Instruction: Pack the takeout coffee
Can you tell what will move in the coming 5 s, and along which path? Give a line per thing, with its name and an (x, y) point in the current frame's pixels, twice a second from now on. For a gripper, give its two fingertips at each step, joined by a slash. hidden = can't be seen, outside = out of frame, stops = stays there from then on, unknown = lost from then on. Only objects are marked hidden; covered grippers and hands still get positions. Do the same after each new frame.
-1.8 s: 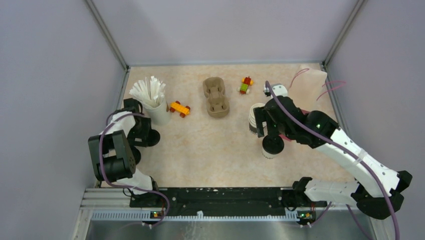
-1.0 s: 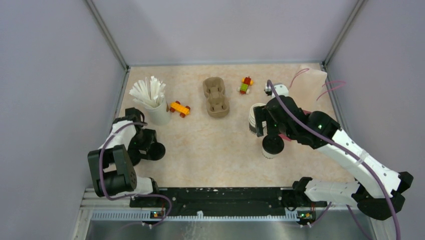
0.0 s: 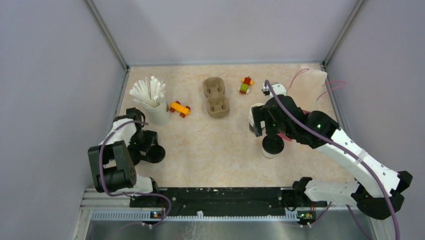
black cup lid: (155, 154) (155, 155) (155, 155) (155, 155) (156, 155) (162, 152) (170, 147) (177, 143) (180, 143) (183, 143) (185, 142)
robot's left gripper: (150, 162)/(156, 145) (149, 160)/(155, 145) (147, 161)/(156, 144) (151, 163)/(159, 147) (152, 162)/(159, 148) (153, 159)/(162, 146) (167, 149)/(179, 139) (171, 148)/(184, 139) (175, 148)/(187, 140) (178, 147)/(189, 140) (179, 147)/(190, 140)
robot's right gripper: (255, 126)/(275, 120) (255, 126)/(274, 120) (251, 124)/(270, 118) (251, 124)/(270, 118) (253, 124)/(272, 117) (251, 125)/(270, 117) (241, 128)/(258, 120) (247, 115)/(254, 111) (249, 111)/(255, 107) (250, 114)/(254, 111) (252, 114)/(252, 114)

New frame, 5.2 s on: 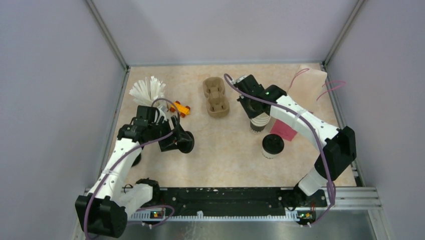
black cup lid: (185, 142) (187, 139) (188, 139) (189, 139) (190, 138) (190, 138) (189, 136) (178, 127) (173, 131) (174, 135) (175, 138)
white paper cup: (260, 116) (260, 115) (258, 116) (255, 121) (255, 122) (257, 120) (253, 113) (223, 130) (222, 146) (220, 150) (217, 154)
stack of paper cups: (259, 119) (258, 121) (256, 122) (248, 128) (249, 129) stops
robot's left gripper: (180, 147)/(191, 140) (182, 144)/(193, 137) (183, 143)/(194, 137) (183, 143)/(195, 137) (184, 142)/(195, 136) (184, 143)/(196, 137) (184, 140)/(196, 135) (169, 131)/(183, 125) (165, 136)/(180, 130) (167, 142)/(181, 136) (168, 142)/(182, 136)
robot's right gripper: (253, 113)/(253, 113) (252, 113)/(252, 113) (250, 114)/(250, 113) (251, 113)/(251, 113) (249, 117)/(249, 116) (253, 113)/(253, 113) (248, 102)/(249, 101) (216, 125)/(217, 125) (215, 140)/(215, 140) (214, 147)/(215, 146) (208, 151)/(210, 150)

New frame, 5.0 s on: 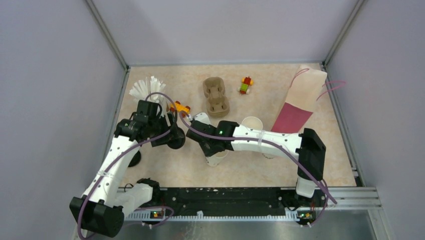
black cup lid: (175, 138) (179, 138) (192, 141) (209, 146) (210, 152) (208, 153) stops
robot's left gripper: (168, 142)/(182, 136) (172, 142)/(186, 137) (185, 145)/(198, 140) (203, 149)/(219, 148) (201, 151)/(218, 151) (199, 151)/(218, 152) (198, 153)/(217, 154) (198, 154)/(217, 155) (199, 148)/(220, 147) (180, 143)/(196, 135) (187, 152)/(200, 147)
robot's right gripper: (208, 151)/(210, 150) (209, 147)/(212, 146) (216, 139)/(234, 133) (234, 138)/(253, 131) (247, 131)/(266, 126) (250, 129)/(269, 123) (249, 127)/(269, 121) (249, 127)/(269, 120) (242, 133)/(262, 126) (226, 140)/(243, 134) (218, 144)/(226, 141)

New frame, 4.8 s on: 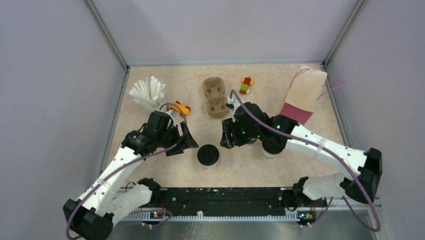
robot's left gripper: (184, 151)/(197, 145) (190, 150)/(202, 147) (193, 152)/(203, 150) (195, 152)/(204, 151) (196, 153)/(204, 151) (197, 154)/(205, 152) stops
robot's right gripper: (221, 143)/(230, 140) (216, 149)/(224, 146) (213, 150)/(221, 147) (213, 151)/(218, 150) (214, 146)/(221, 144) (215, 148)/(223, 147) (214, 155)/(222, 154) (216, 161)/(222, 160) stops

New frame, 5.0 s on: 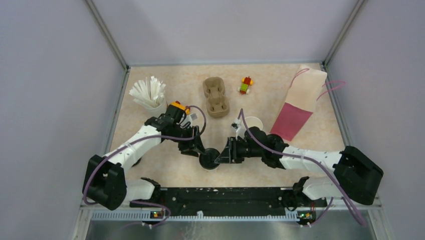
robot's left gripper: (199, 156)/(206, 154) (203, 151)/(209, 150) (202, 139)/(213, 139) (198, 149)/(206, 148) (200, 155)/(206, 154) (197, 152)/(207, 150) (170, 120)/(189, 117) (138, 115)/(158, 107) (130, 111)/(151, 103) (130, 110)/(152, 102) (133, 108)/(154, 101)
robot's right gripper: (217, 163)/(220, 162) (220, 154)/(228, 153) (222, 147)/(230, 145) (215, 144)/(221, 142) (216, 145)/(220, 144) (216, 142)/(225, 139) (213, 139)/(229, 133) (204, 150)/(219, 139) (203, 156)/(218, 143) (205, 159)/(219, 146) (204, 160)/(219, 147)

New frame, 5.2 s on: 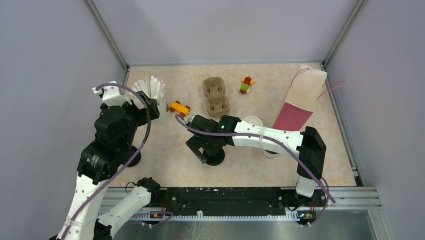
black cup lid: (214, 156) (216, 155) (234, 161) (251, 165) (260, 166) (260, 166) (260, 165) stops
white paper cup: (214, 157) (216, 157) (234, 162) (250, 166) (259, 167) stops
robot's left gripper: (133, 107)/(155, 100) (131, 107)/(153, 100) (129, 105)/(150, 98) (136, 107)/(157, 101) (141, 109)/(162, 104) (146, 110)/(166, 105) (148, 109)/(168, 105) (148, 109)/(168, 105) (156, 112)/(176, 108) (162, 118)/(181, 114) (161, 120)/(181, 116)
robot's right gripper: (203, 159)/(217, 145) (206, 160)/(219, 146) (217, 161)/(232, 151) (245, 163)/(263, 160) (252, 161)/(270, 161) (252, 161)/(271, 162) (250, 159)/(270, 159) (247, 155)/(268, 153) (247, 107)/(266, 108) (288, 81)/(302, 83) (286, 85)/(290, 86)

